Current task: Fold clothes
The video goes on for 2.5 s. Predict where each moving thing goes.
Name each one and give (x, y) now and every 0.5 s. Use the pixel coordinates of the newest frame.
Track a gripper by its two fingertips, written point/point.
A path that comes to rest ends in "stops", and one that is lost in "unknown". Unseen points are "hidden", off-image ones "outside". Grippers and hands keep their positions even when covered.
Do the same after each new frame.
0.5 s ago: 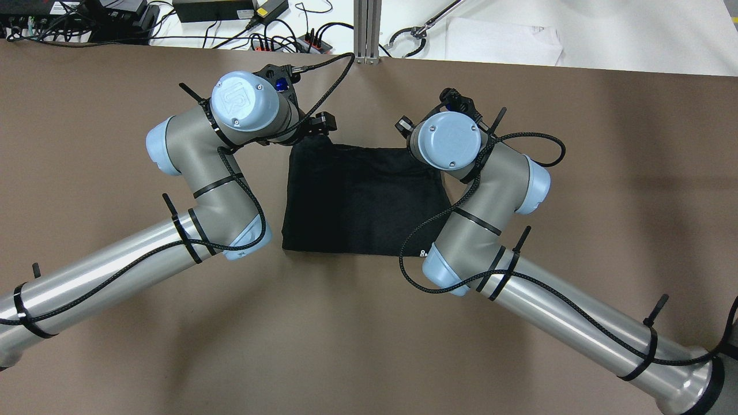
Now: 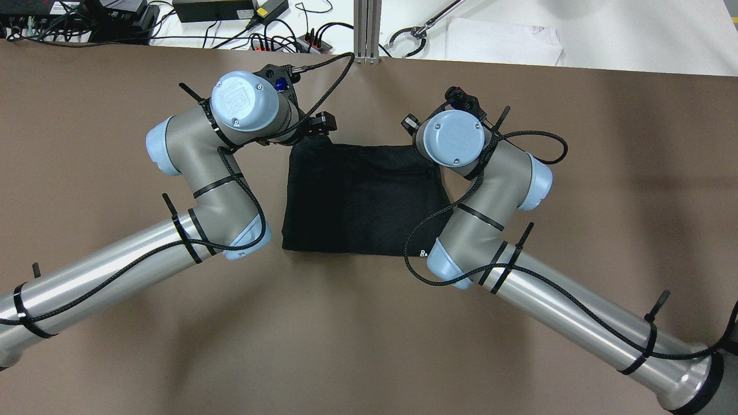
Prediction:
robot's left gripper: (287, 140)/(326, 131) (286, 141)/(325, 132) (283, 137)/(323, 128) (209, 121)/(250, 115) (44, 87)/(91, 97) outside
robot's right gripper: (431, 134)/(431, 134) (434, 125)/(437, 127) (420, 112)/(450, 126) (476, 133)/(515, 135) (635, 167)/(681, 155) outside

